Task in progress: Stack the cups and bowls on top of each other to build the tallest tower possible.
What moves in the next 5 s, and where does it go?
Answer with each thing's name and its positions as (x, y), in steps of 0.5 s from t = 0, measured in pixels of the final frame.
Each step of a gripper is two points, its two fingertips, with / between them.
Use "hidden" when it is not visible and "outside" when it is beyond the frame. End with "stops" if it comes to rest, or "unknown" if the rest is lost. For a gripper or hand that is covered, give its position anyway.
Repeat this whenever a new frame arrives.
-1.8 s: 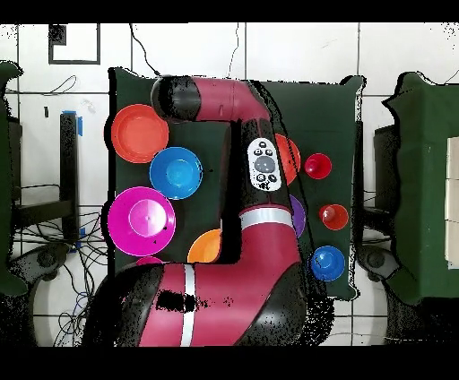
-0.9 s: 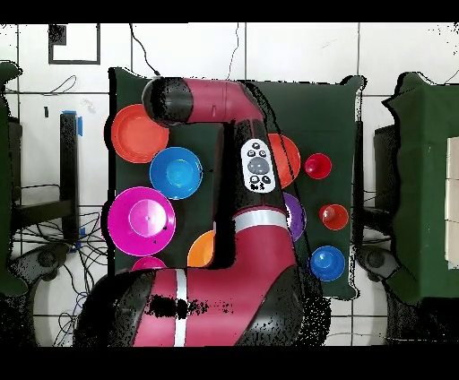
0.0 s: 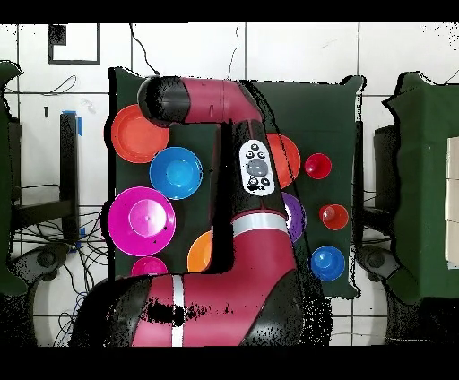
gripper: (168, 93)/(184, 95) (170, 103)/(184, 105) (167, 114)/(181, 115) (170, 115)/(170, 115) (167, 114)/(167, 114) (159, 109)/(159, 109) (143, 94)/(143, 94) (140, 83)/(147, 83) (143, 81)/(159, 82) (151, 81)/(168, 82) (167, 87)/(183, 89)

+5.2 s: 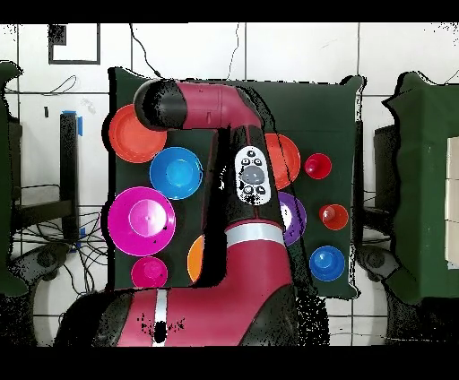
orange-red bowl: (137, 133) (137, 133) (137, 133) (137, 133) (137, 133) (137, 133) (134, 122) (134, 117) (131, 113) (125, 115) (133, 117)
gripper: (171, 89)/(187, 91) (176, 96)/(190, 98) (166, 106)/(181, 108) (155, 109)/(169, 111) (152, 116)/(165, 118) (151, 120)/(165, 122) (159, 117)/(160, 117) (159, 112)/(160, 112) (153, 107)/(153, 107) (146, 107)/(146, 107) (155, 111)/(155, 111)

